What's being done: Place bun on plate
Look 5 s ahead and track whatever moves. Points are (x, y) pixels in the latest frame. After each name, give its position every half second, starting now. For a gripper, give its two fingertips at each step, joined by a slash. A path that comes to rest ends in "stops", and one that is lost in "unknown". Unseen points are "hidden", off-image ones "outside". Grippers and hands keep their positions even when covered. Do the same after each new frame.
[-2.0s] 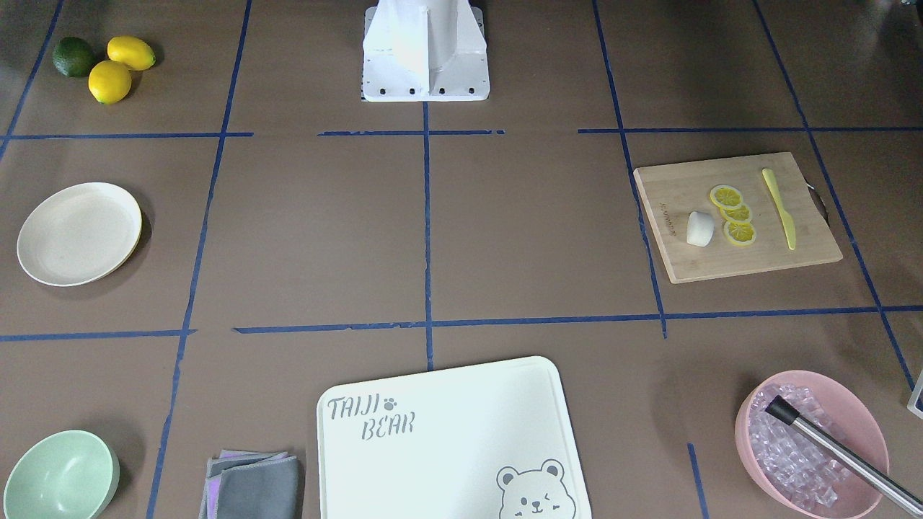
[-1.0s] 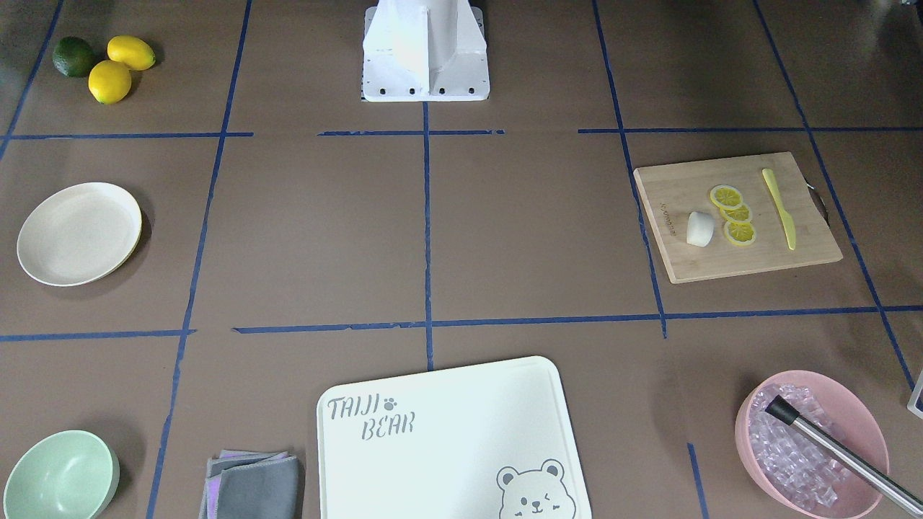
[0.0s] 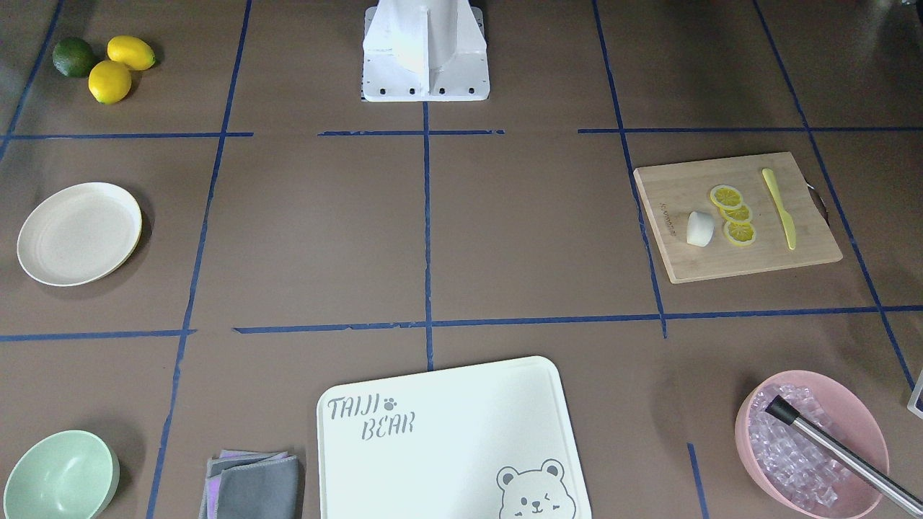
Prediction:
round white plate: (79, 234) (79, 234) (87, 227) (95, 219) (127, 219) (204, 237) (291, 239) (378, 241) (431, 242) stops
robot's right gripper: outside (27, 222)/outside (44, 223)/(7, 232) (37, 228)/(32, 230) (57, 224)/(54, 225) (144, 246)/(142, 247) (283, 271)/(281, 271) (360, 254)/(357, 254) (384, 234)/(375, 235) (350, 220)/(301, 221) (162, 218)/(96, 227)

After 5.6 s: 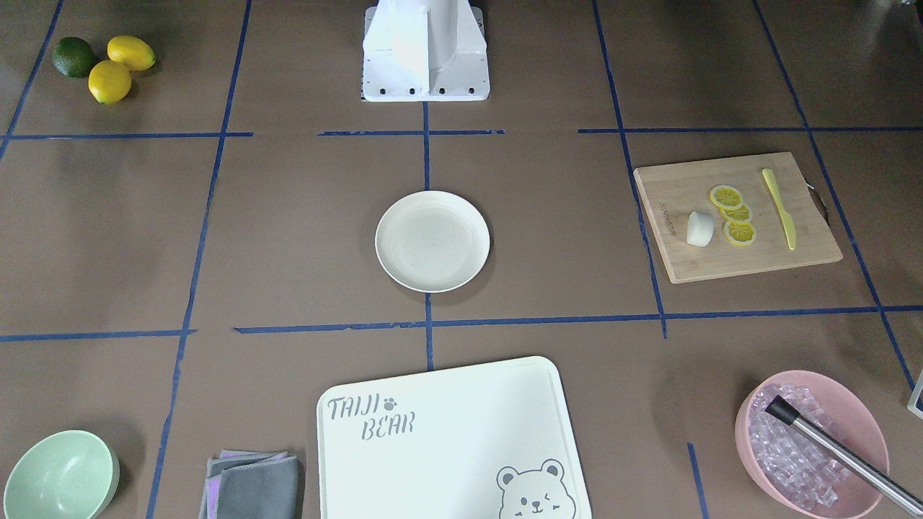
small white bun: (699, 229) (699, 229) (699, 229) (699, 229) (699, 229) (697, 229) (694, 228) (691, 228) (676, 224) (607, 225) (529, 226)
robot's left gripper: outside outside (861, 203)/(811, 180) (765, 220)/(716, 205) (723, 229)/(676, 217) (712, 231)/(668, 220) (699, 233)/(674, 226) (687, 229)/(680, 227) (666, 223)/(661, 221) (566, 211)/(561, 210) (447, 208)/(442, 208)

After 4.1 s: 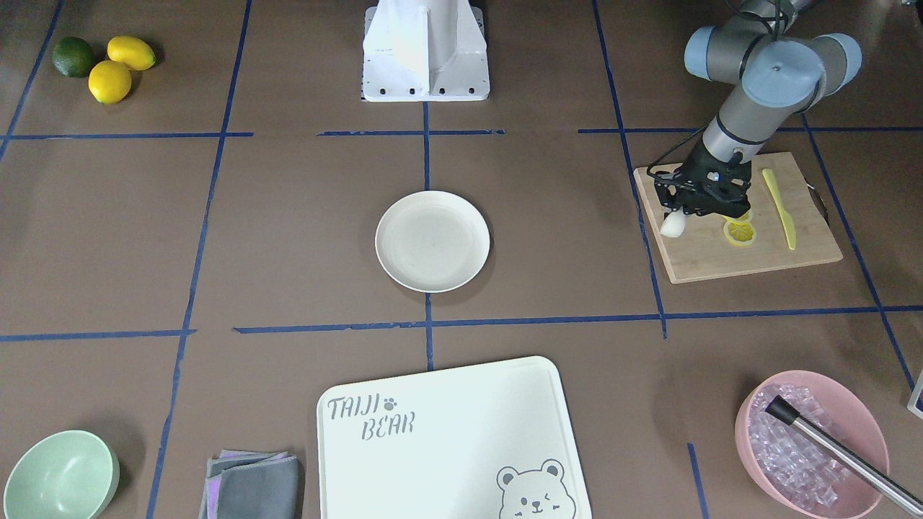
small white bun: (674, 223) (595, 225) (517, 226) (439, 228) (425, 228) stops
robot's left gripper: (658, 222)/(653, 221) (543, 207)/(538, 206) (440, 209)/(435, 209) (434, 227)/(430, 227) (442, 229)/(421, 228) (453, 226)/(410, 225) (455, 226)/(410, 226) (452, 222)/(404, 221) (487, 224)/(435, 219) (645, 220)/(589, 207) (839, 198)/(783, 190)

